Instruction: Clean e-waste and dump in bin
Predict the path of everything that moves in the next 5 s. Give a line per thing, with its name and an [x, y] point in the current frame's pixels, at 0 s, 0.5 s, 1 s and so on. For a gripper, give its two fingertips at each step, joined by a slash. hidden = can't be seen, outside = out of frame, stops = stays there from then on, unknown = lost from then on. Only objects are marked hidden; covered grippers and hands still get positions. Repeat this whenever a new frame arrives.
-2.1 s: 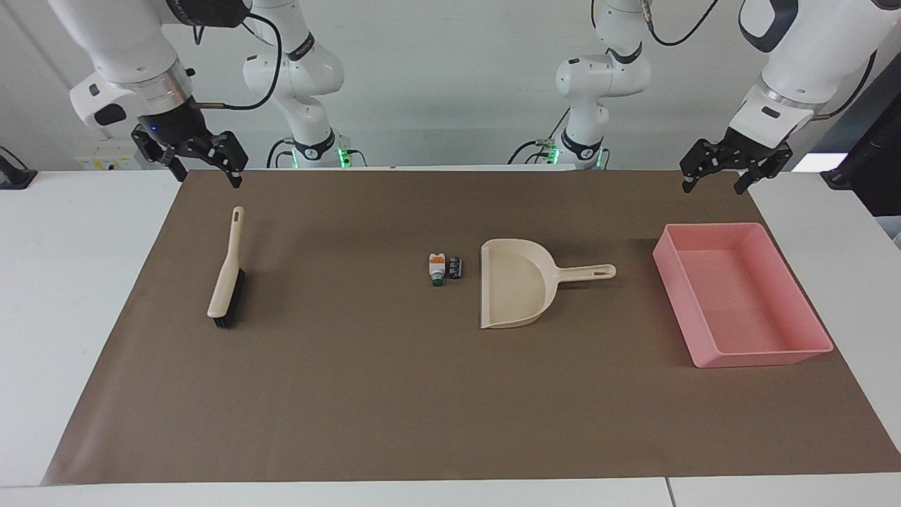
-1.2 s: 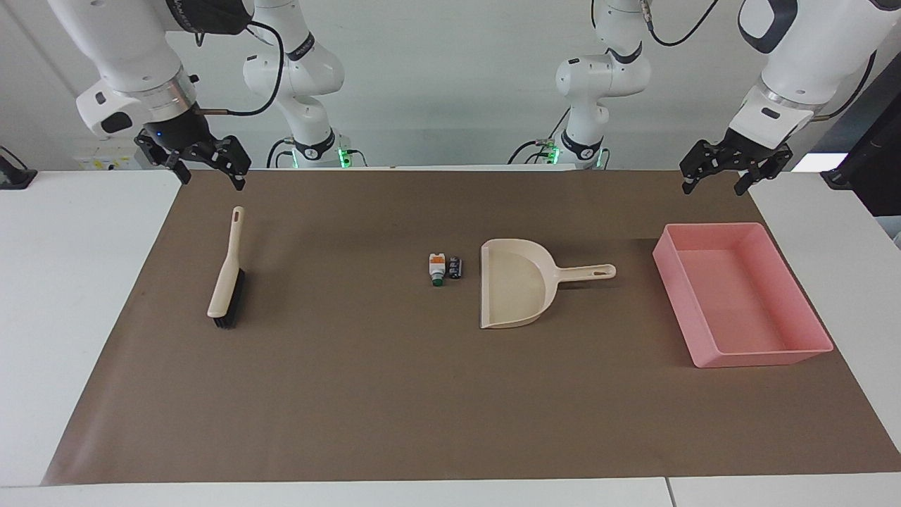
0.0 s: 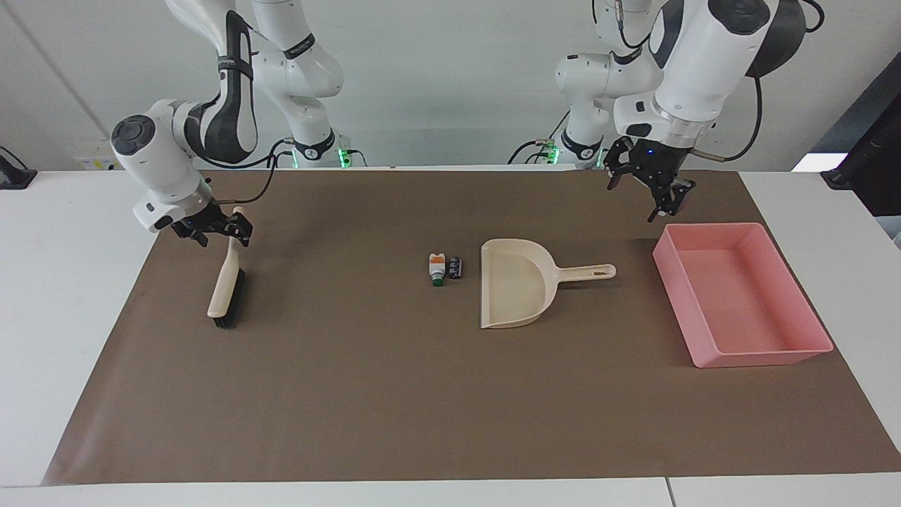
beige hand brush: [228, 273] [228, 273] [228, 273] [228, 273] [234, 271] [266, 260] [322, 245] [377, 233] [403, 241] [425, 251] [467, 241]
beige dustpan: [528, 282] [528, 282] [528, 282] [528, 282] [528, 282] [527, 280] [528, 277] [528, 272] [520, 267] stops
green-capped push button switch: [436, 269] [436, 269] [436, 269] [436, 269] [436, 269] [436, 269] [436, 269] [436, 269] [436, 269] [445, 267] [480, 257]
small black electronic component: [455, 268] [455, 268] [455, 268] [455, 268] [455, 268] [455, 268] [455, 268] [455, 268] [455, 268] [462, 268] [495, 269]
robot's left gripper: [615, 188]/[653, 217] [591, 213]/[610, 247] [572, 249]/[583, 282] [561, 255]/[570, 286] [560, 254]/[569, 285] [561, 263]/[566, 281] [564, 268]/[567, 279] [562, 261]/[564, 272] [553, 253]/[555, 264] stops
robot's right gripper: [207, 244]/[245, 244] [215, 240]/[250, 239] [222, 241]/[248, 240] [231, 242]/[243, 241] [231, 240]/[241, 239] [269, 223]/[279, 223] [319, 209]/[329, 209] [374, 196]/[383, 196] [395, 207]/[404, 206] [412, 221]/[422, 221] [463, 205]/[472, 203]

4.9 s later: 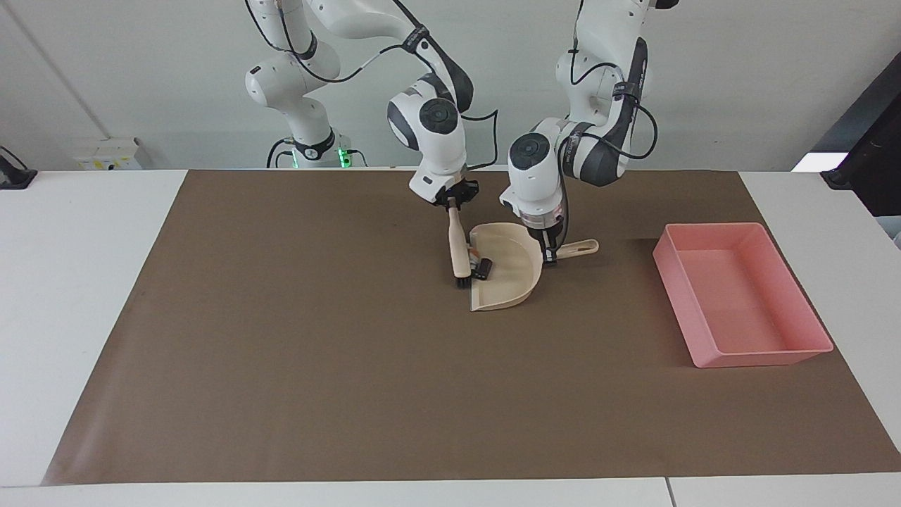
beige hand brush: [459, 244] [487, 235] [482, 230] [475, 223] [419, 209] [297, 248] [233, 272] stops
beige dustpan: [517, 263] [515, 263] [507, 263] [502, 263] [501, 266] [529, 266] [589, 253] [694, 242] [764, 259] [805, 283] [822, 292]
green-capped push button switch: [472, 259] [502, 251] [497, 249] [492, 251] [490, 252] [521, 253] [586, 239] [685, 228] [755, 240] [801, 257] [785, 274]
small black electronic component: [483, 268] [526, 273] [516, 275] [513, 276] [512, 279] [537, 283] [598, 271] [705, 261] [782, 271] [822, 287] hidden
robot's left gripper: [551, 253]/[552, 264] [551, 254]/[552, 265] [542, 256]/[543, 267] [537, 259]/[537, 270] [536, 262]/[537, 273] [560, 269]/[562, 280] [623, 255]/[627, 268] [728, 240]/[735, 253] [810, 245]/[820, 257] [863, 252]/[875, 264] [875, 253]/[886, 265]
robot's right gripper: [450, 209]/[459, 208] [476, 199]/[485, 196] [470, 194]/[479, 191] [464, 188]/[473, 186] [416, 169]/[426, 168] [298, 208]/[309, 208] [231, 239]/[242, 239] [226, 242]/[236, 242] [225, 240]/[235, 240] [224, 241]/[239, 240] [188, 246]/[229, 244]

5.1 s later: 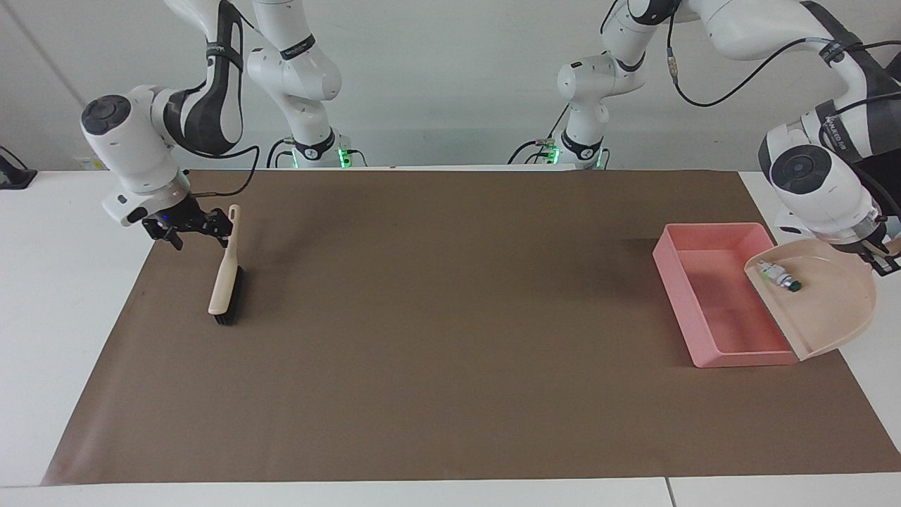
beige dustpan: [824, 292] [846, 286] [856, 279] [846, 274] [809, 272] [738, 276] [627, 283] [544, 283] [525, 283] stops
green-capped push button switch: [779, 276] [697, 294] [697, 294] [697, 294] [697, 294] hidden [697, 294] stops
robot's left gripper: [879, 252]/[890, 265] outside outside outside [867, 231]/[877, 244] [796, 251]/[805, 265] [673, 269]/[677, 282] [570, 270]/[571, 281] [562, 273]/[564, 283] [560, 272]/[563, 283] [559, 261]/[568, 286]
robot's right gripper: [180, 247]/[223, 245] [174, 203]/[223, 209] [166, 191]/[217, 197] [175, 187]/[225, 193] [186, 187]/[236, 192] [180, 187]/[231, 192] [173, 183]/[225, 188] [175, 182]/[227, 188] stops

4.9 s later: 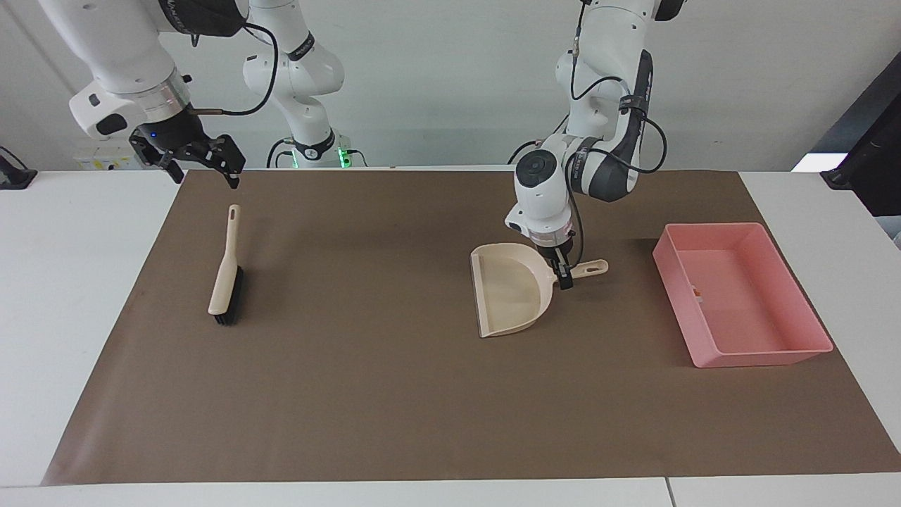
robot's left gripper: [558, 265]/[566, 286] [572, 224]/[591, 256] [636, 215]/[670, 242] [656, 214]/[705, 219] [667, 189]/[714, 187] [691, 167]/[737, 163] [687, 164]/[733, 161] [688, 164]/[735, 163] [689, 165]/[736, 163] [688, 167]/[736, 166] [686, 178]/[734, 176]

